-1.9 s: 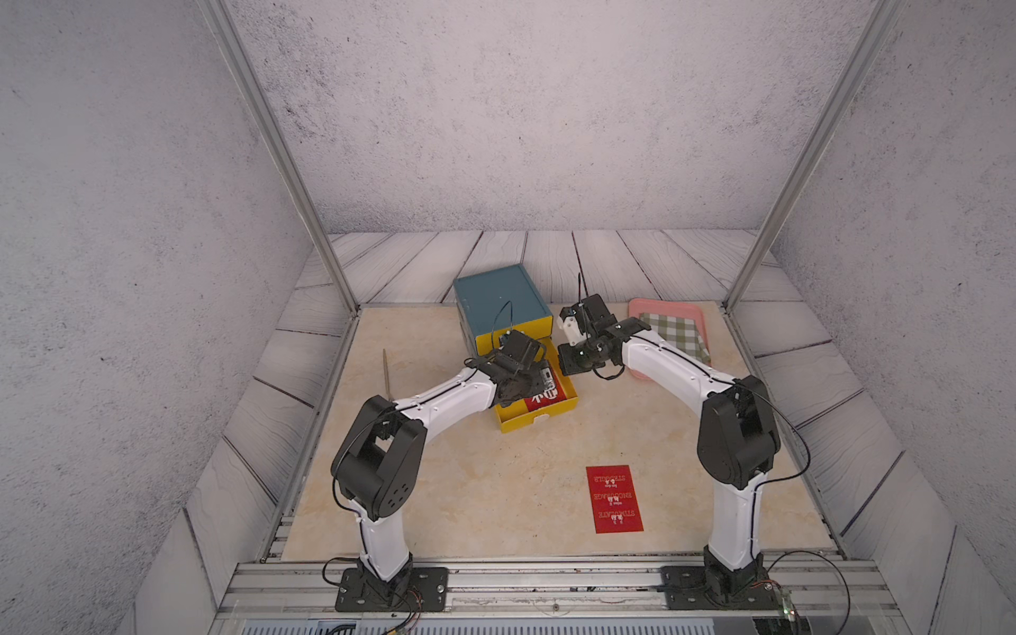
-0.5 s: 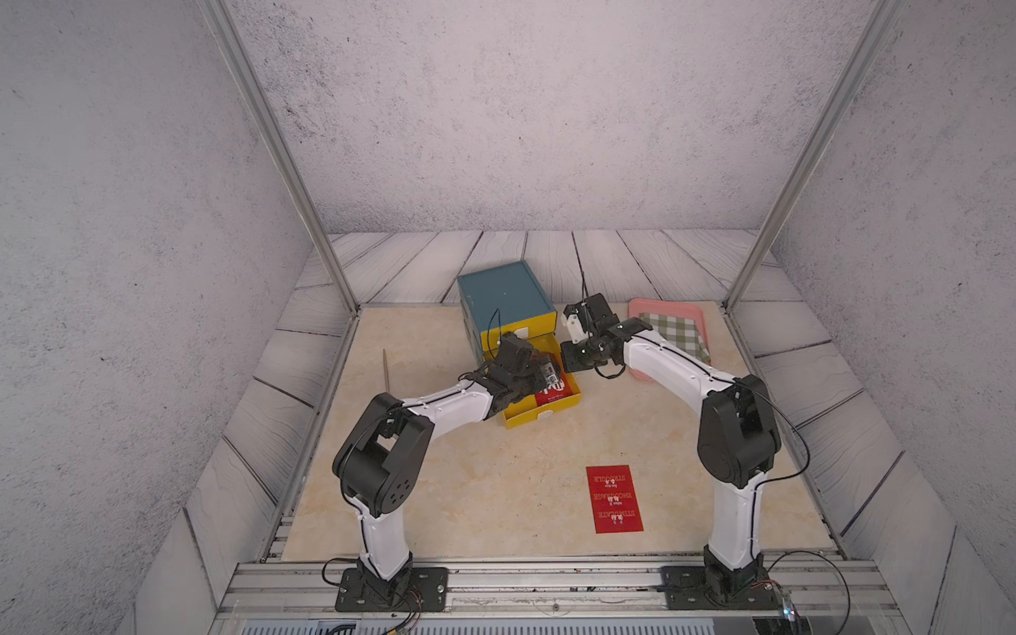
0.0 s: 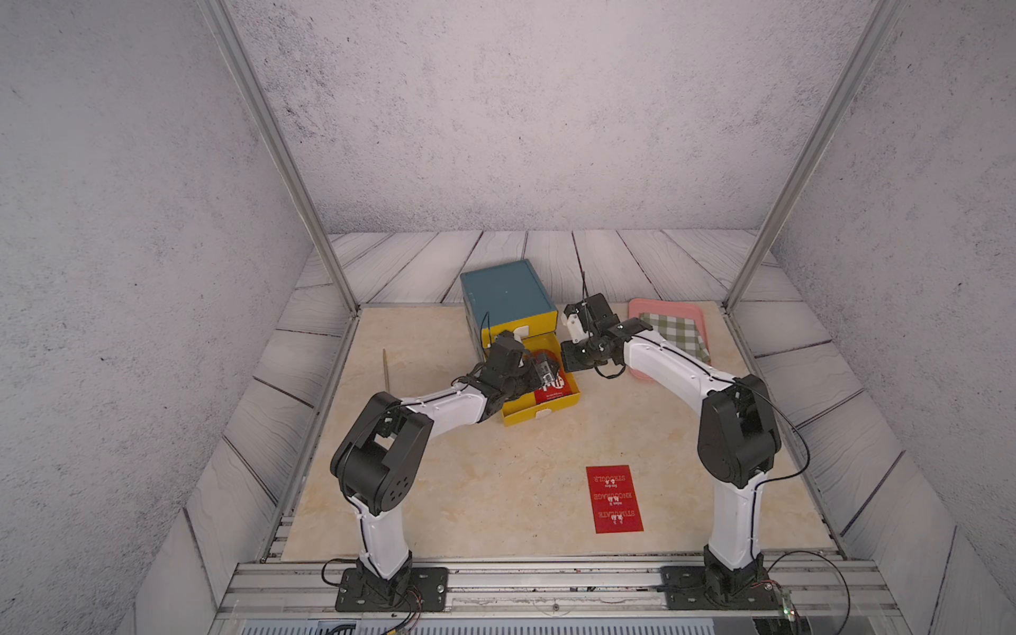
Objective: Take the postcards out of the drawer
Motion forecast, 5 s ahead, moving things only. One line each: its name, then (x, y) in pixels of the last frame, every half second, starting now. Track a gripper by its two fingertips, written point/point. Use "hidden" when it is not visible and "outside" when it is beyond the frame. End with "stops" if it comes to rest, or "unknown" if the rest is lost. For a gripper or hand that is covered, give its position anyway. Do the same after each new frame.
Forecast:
red postcard with bold white characters: (546, 378) (537, 379) (539, 378) (538, 375) (535, 368) (535, 359) (532, 389) (532, 464) (545, 484) (559, 502) (565, 497)
robot's left gripper: (530, 378)/(557, 365) (530, 374)/(555, 361) (533, 373)/(550, 364) (536, 373)/(539, 372) (534, 361)/(534, 360) (532, 352)/(532, 352) (528, 382)/(528, 381) (530, 455)/(530, 455) (542, 490)/(542, 489) (553, 492)/(554, 491) (557, 486)/(558, 485)
robot's right gripper: (562, 362)/(563, 362) (562, 362)/(563, 362) (561, 363)/(562, 362) (561, 363)/(562, 363) (561, 363)/(562, 363) (561, 363)/(562, 363) (553, 365)/(564, 364) (568, 372)/(587, 369) (606, 406)/(628, 403) (612, 413)/(634, 410) (611, 414)/(633, 411)

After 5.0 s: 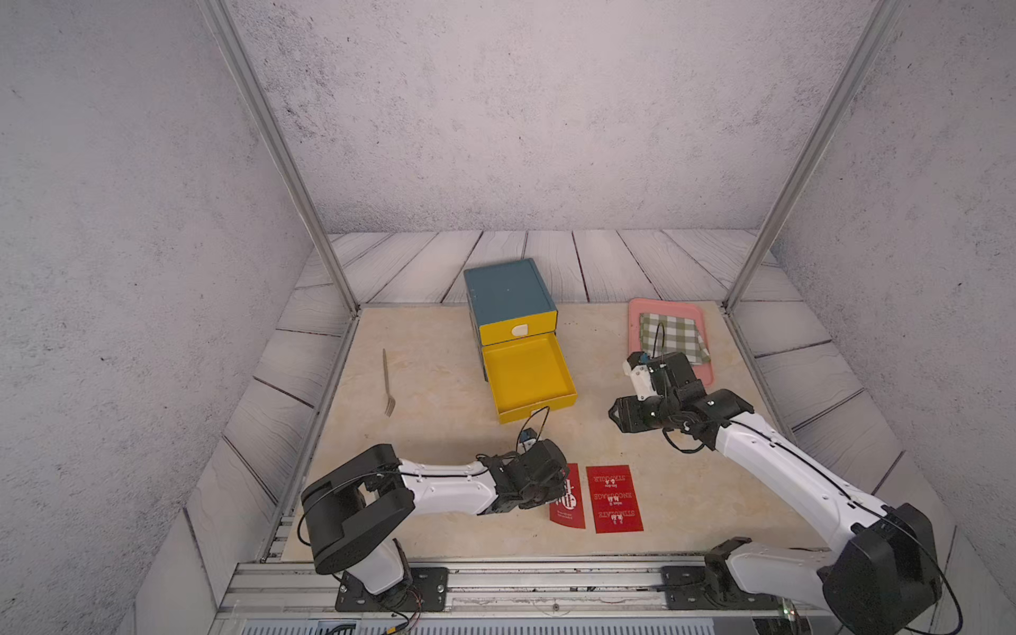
yellow drawer: (529, 378) (529, 378) (529, 378) (529, 378) (529, 378) (529, 378) (529, 378) (526, 373) (523, 364) (519, 354) (515, 341)
robot's left gripper: (557, 486)/(558, 485) (551, 491)/(560, 488) (548, 492)/(561, 488) (544, 493)/(560, 488) (531, 495)/(551, 489) (501, 383)/(528, 377) (496, 296)/(518, 290) (502, 292)/(521, 286) stops
robot's right gripper: (611, 414)/(633, 411) (612, 413)/(634, 410) (611, 412)/(634, 409) (611, 412)/(634, 409) (611, 412)/(634, 409) (586, 436)/(608, 428) (555, 423)/(579, 415) (532, 415)/(558, 406) (518, 397)/(544, 388) (516, 381)/(543, 373) (513, 365)/(538, 358)

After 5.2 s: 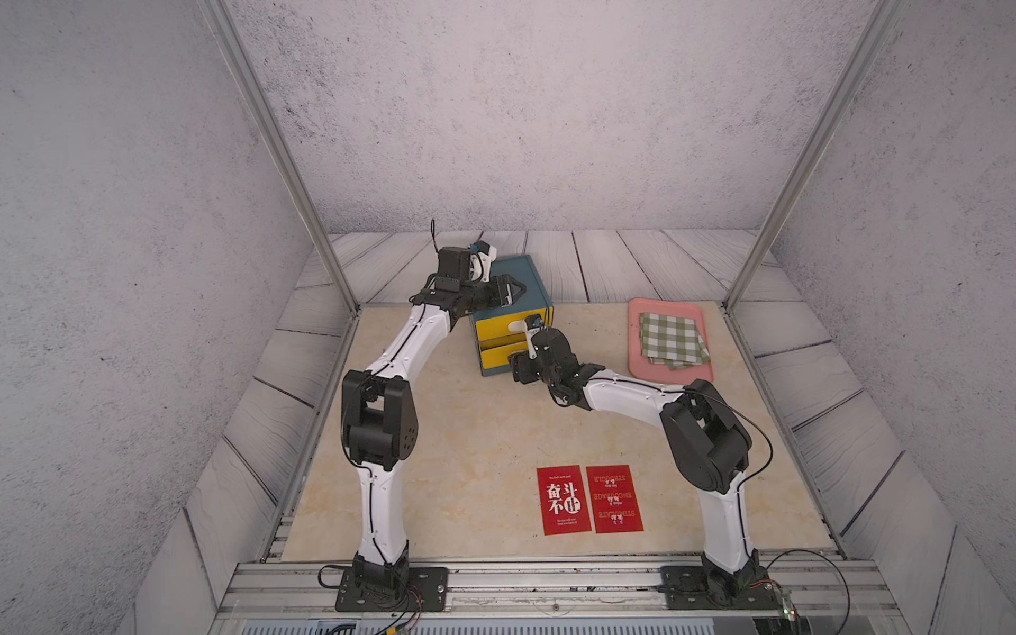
teal drawer: (511, 343) (511, 343) (511, 343) (511, 343) (511, 343) (511, 343) (511, 343) (511, 343) (512, 348) (514, 360) (517, 375)
robot's right gripper: (509, 358)/(534, 352) (506, 354)/(531, 350) (506, 347)/(530, 344) (515, 363)/(539, 362) (524, 358)/(537, 368) (522, 358)/(528, 370) (519, 363)/(522, 375) (515, 364)/(517, 371) (516, 365)/(516, 366) (522, 382)/(522, 382) (521, 406)/(521, 406)

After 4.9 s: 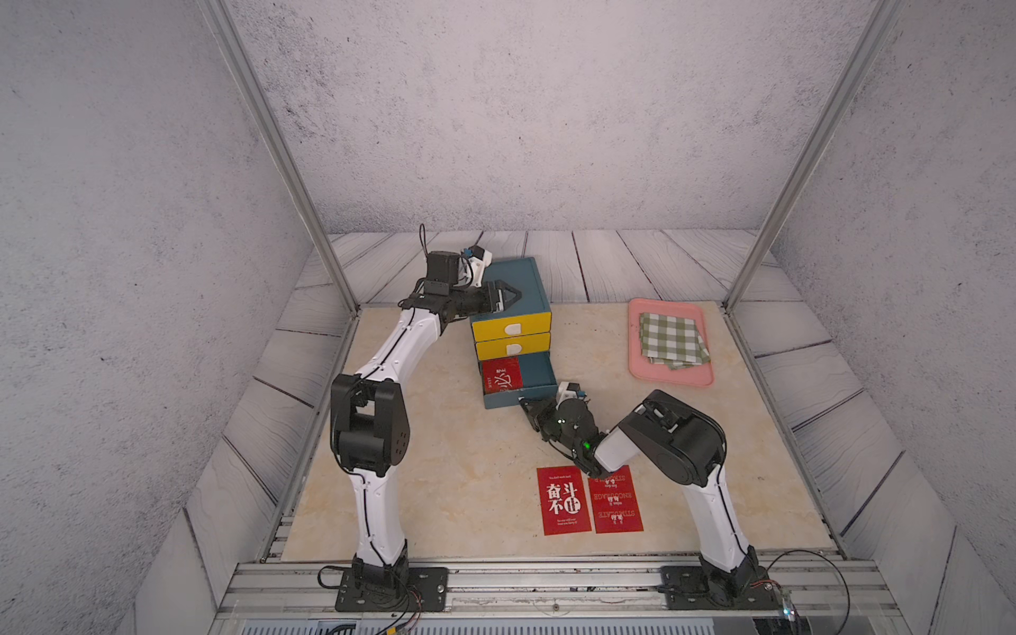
red postcard with thin calligraphy: (502, 378) (505, 391) (502, 397) stops
teal drawer: (516, 373) (521, 384) (516, 391) stops
robot's left gripper: (503, 300)/(519, 296) (502, 300)/(518, 296) (501, 300)/(518, 296) (501, 300)/(517, 296) (501, 300)/(518, 295) (500, 300)/(520, 293) (496, 301)/(517, 291) (461, 338)/(481, 331) (468, 394)/(477, 390) (477, 408)/(482, 405) (481, 406)/(485, 404)
robot's right gripper: (521, 403)/(521, 403) (527, 414)/(527, 415) (520, 423)/(520, 424) (522, 428)/(522, 428) (522, 429)/(526, 436) (523, 422)/(534, 435) (527, 400)/(549, 410) (517, 384)/(544, 387) (504, 393)/(530, 395) (502, 400)/(529, 402) (502, 403)/(529, 405)

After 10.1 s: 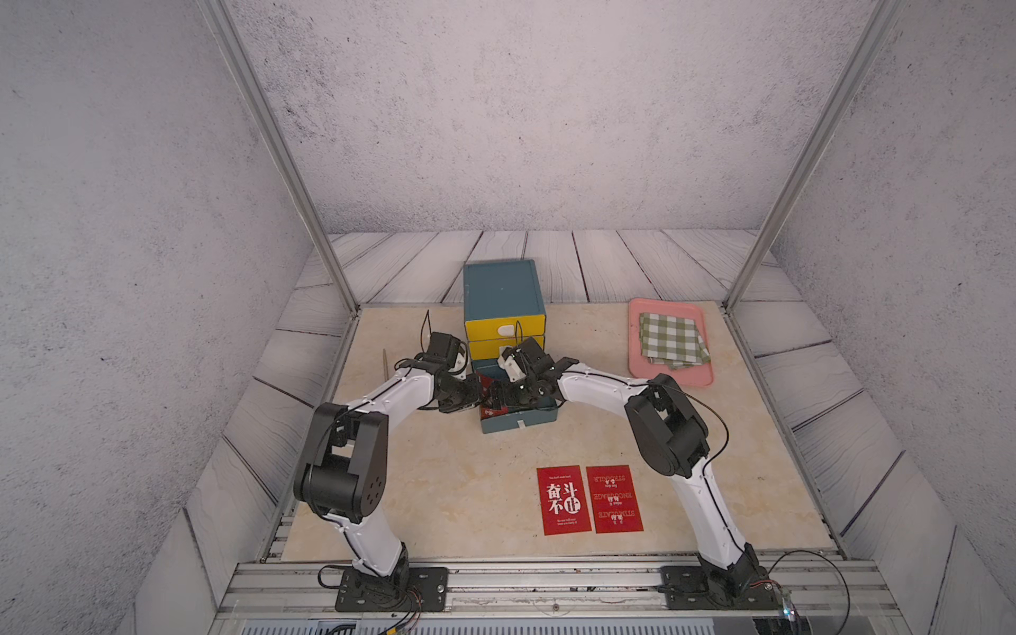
red postcard with thin calligraphy: (497, 398) (494, 397) (494, 397) (494, 395) (496, 394) (500, 389) (501, 390) (505, 417) (508, 445) (507, 489) (510, 497)
robot's left gripper: (481, 402)/(482, 401) (476, 402)/(484, 400) (475, 394)/(488, 391) (482, 393)/(484, 393) (485, 392)/(486, 391) (492, 381)/(493, 380) (490, 370)/(491, 370) (488, 382)/(489, 382) (491, 445)/(492, 445) (492, 485)/(492, 485) (492, 493)/(492, 492)
robot's right gripper: (481, 407)/(505, 408) (481, 405)/(503, 407) (480, 403)/(501, 405) (480, 403)/(500, 406) (485, 407)/(507, 410) (495, 401)/(519, 403) (503, 394)/(528, 395) (548, 384)/(572, 386) (575, 407)/(600, 410) (579, 418)/(605, 420) (579, 419)/(605, 421)

